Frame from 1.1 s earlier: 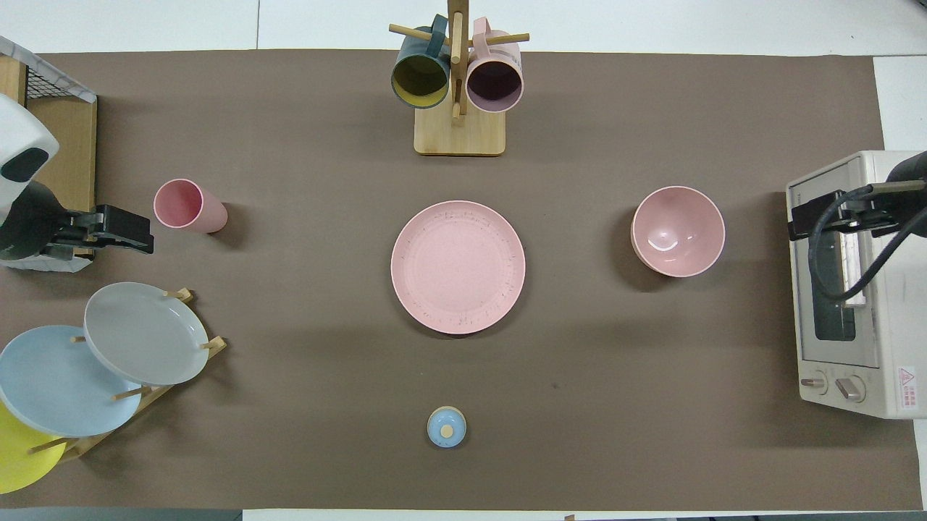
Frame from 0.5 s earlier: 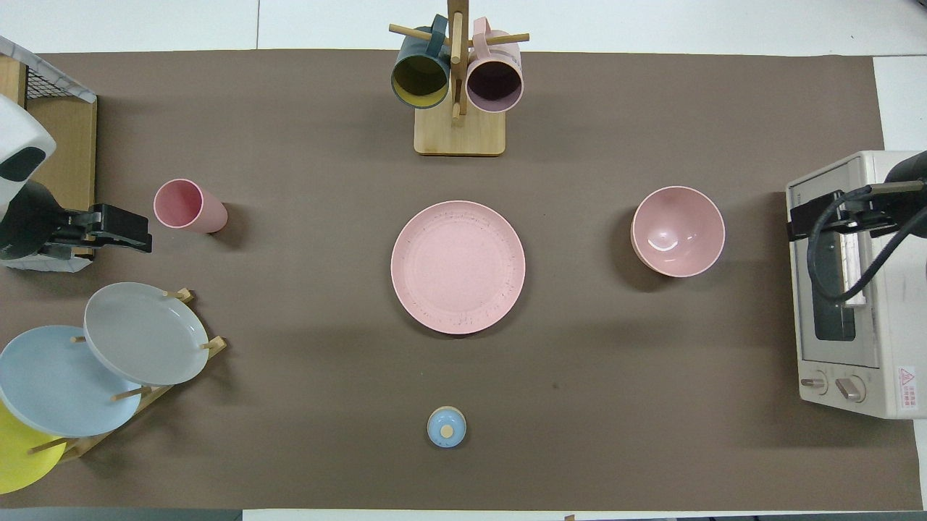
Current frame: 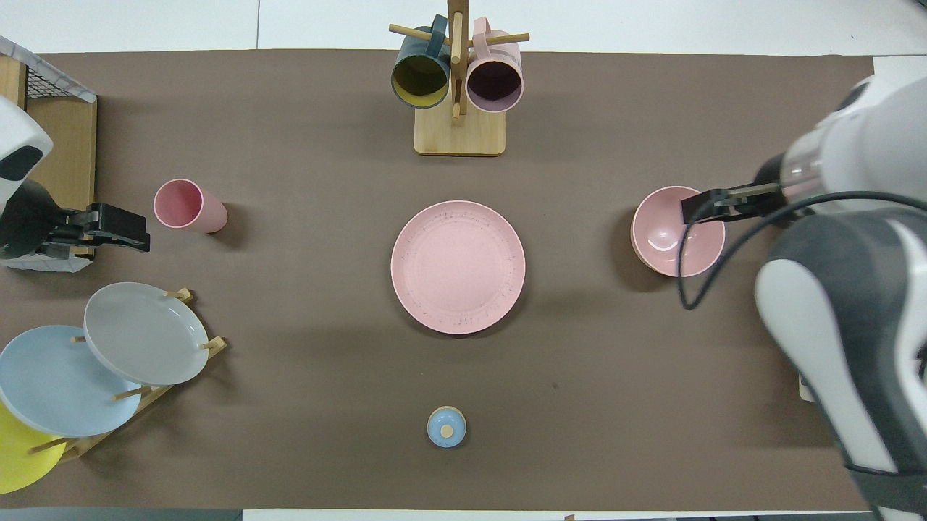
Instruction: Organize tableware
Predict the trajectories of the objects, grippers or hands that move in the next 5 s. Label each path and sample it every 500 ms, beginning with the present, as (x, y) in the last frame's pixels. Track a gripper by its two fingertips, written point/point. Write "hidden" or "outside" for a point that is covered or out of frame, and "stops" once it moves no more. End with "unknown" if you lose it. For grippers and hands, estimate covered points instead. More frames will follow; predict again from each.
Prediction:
pink bowl: (678, 232) (678, 232) (677, 232) (648, 236) (502, 260) (458, 261) (455, 268) stops
pink cup: (190, 207) (190, 207) (190, 207) (190, 207) (190, 207) (190, 207) (190, 207) (190, 207) (189, 207) (181, 202) (172, 191)
robot's left gripper: (138, 239)/(62, 247) (133, 233)/(56, 241) (132, 220)/(57, 230) (153, 207)/(83, 216) (156, 202)/(87, 211) (209, 183)/(150, 190) (232, 189)/(177, 193) (237, 195)/(184, 202) (220, 203)/(196, 205) (197, 201)/(194, 201) (249, 181)/(246, 181)
robot's right gripper: (704, 210)/(641, 218) (663, 242)/(611, 247) (651, 248)/(622, 251) (632, 248)/(629, 248) (456, 266)/(453, 266) (423, 256)/(420, 256) (420, 261)/(418, 261) (428, 266)/(408, 265) (519, 214)/(457, 213) (758, 179)/(675, 185) (848, 210)/(766, 214)

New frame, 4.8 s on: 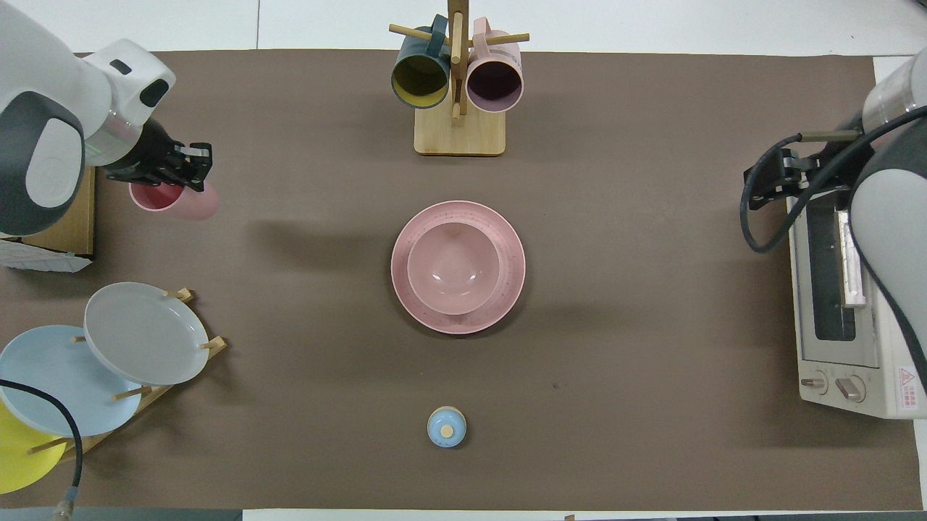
pink cup: (172, 191) hidden hidden hidden hidden hidden (456, 268) stops
robot's left gripper: (198, 182)/(195, 183) (385, 203)/(382, 204) (468, 236)/(465, 237) (476, 248)/(474, 248) (479, 260)/(477, 260) (493, 256)/(462, 265) (398, 207)/(333, 226) (172, 208)/(91, 216) (175, 257)/(100, 265) (157, 242)/(77, 249) (162, 253)/(85, 261)
robot's right gripper: (838, 200)/(754, 201) (865, 238)/(784, 244) (873, 243)/(795, 247) stops

